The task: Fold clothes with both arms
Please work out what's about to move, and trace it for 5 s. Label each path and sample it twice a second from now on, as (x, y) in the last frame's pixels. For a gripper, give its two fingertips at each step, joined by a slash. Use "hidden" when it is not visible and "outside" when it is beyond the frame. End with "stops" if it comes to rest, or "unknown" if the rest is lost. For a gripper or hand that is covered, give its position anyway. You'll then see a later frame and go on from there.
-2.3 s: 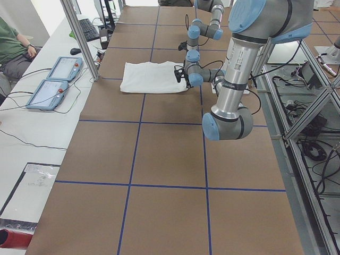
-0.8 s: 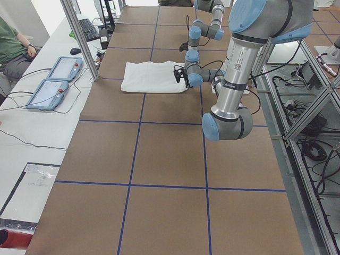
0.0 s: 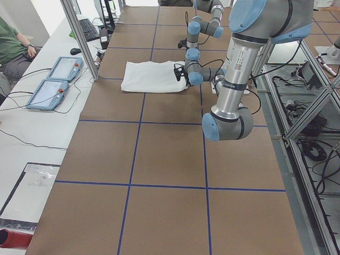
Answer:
white cloth: (155, 77) (162, 79) (170, 80) (174, 81) (171, 82) (167, 82) (164, 82) stops
robot's left gripper: (187, 85)/(187, 85) (193, 80)/(193, 79) (211, 75)/(210, 74) (203, 71)/(203, 70) (178, 73)/(178, 72) (164, 79)/(164, 79) (159, 82)/(159, 81) (156, 85)/(155, 80) (152, 87)/(149, 77) (145, 95)/(144, 83) (132, 118)/(135, 105)
robot's right gripper: (189, 68)/(190, 67) (194, 64)/(195, 64) (206, 59)/(207, 59) (196, 55)/(197, 55) (176, 56)/(177, 56) (165, 61)/(165, 61) (159, 64)/(159, 63) (155, 65)/(158, 63) (150, 63)/(158, 59) (146, 51)/(151, 47) (145, 28)/(147, 22)

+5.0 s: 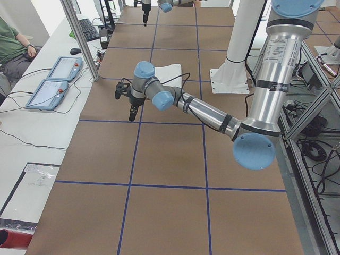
robot's left gripper: (131, 120)/(135, 107) (131, 154)/(137, 139) (141, 175)/(149, 158) (143, 180)/(150, 163) (153, 185)/(158, 166) (159, 181)/(162, 162) stops
robot's right gripper: (146, 26)/(147, 21) (157, 10)/(157, 5) (165, 1)/outside (166, 0)/outside (166, 2)/outside (167, 3)/outside (169, 4)/(170, 1) stops

